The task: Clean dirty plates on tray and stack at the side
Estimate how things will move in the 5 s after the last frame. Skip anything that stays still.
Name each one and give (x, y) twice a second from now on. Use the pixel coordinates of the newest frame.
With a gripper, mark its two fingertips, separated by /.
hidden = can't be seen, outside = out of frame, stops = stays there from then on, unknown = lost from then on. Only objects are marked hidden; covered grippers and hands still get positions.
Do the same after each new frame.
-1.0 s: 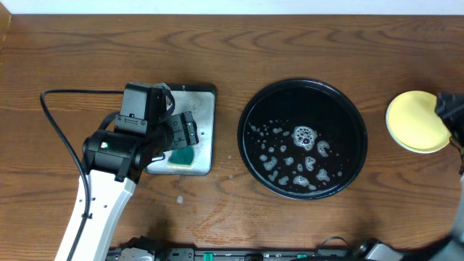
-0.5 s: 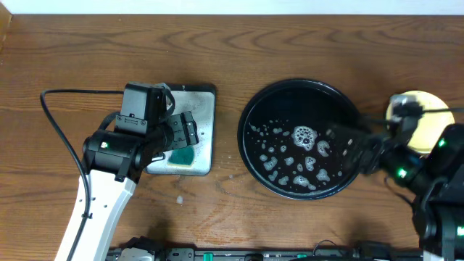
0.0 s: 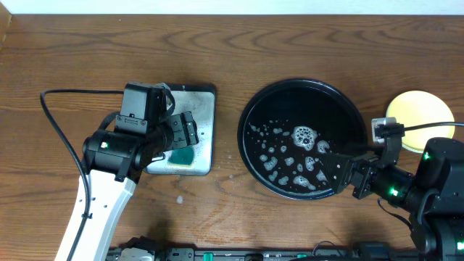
robot's left gripper: (163, 130)/(195, 124) (163, 130)/(195, 124) (163, 130)/(195, 125) (163, 130)/(195, 125) (163, 130)/(195, 125) (134, 118)/(169, 116) (128, 144)/(161, 144) (138, 147)/(169, 146) stops
robot's right gripper: (316, 154)/(343, 147) (336, 164)/(379, 150) (330, 152)/(370, 142) (325, 154)/(363, 145) stops

